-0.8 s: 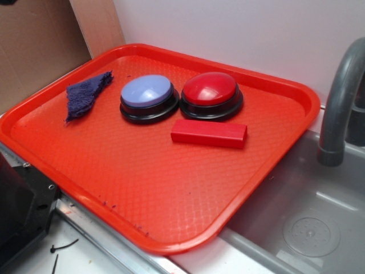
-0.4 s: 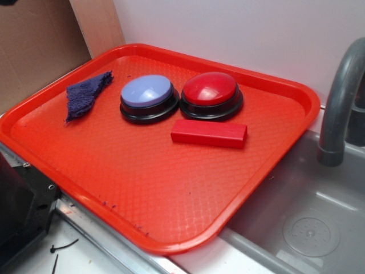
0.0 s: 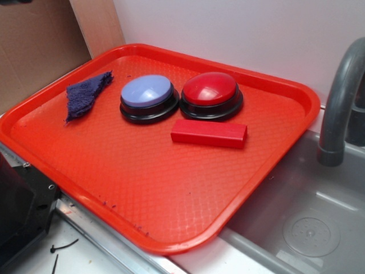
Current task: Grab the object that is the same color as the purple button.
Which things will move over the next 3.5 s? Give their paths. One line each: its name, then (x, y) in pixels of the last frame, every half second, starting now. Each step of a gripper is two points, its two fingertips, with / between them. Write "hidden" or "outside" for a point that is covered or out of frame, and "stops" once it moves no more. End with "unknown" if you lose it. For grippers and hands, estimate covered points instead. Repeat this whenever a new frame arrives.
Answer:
purple cloth: (86, 94) (86, 94) (86, 94) (86, 95) (85, 86) (82, 63) (79, 40) (77, 22)
robot's right gripper: outside/(27, 3) (18, 46)/(66, 32) (48, 76)/(88, 60) (68, 102)/(103, 88) (77, 103)/(97, 93) (76, 104)/(95, 97) (70, 70)/(90, 68) (67, 16)/(88, 17)

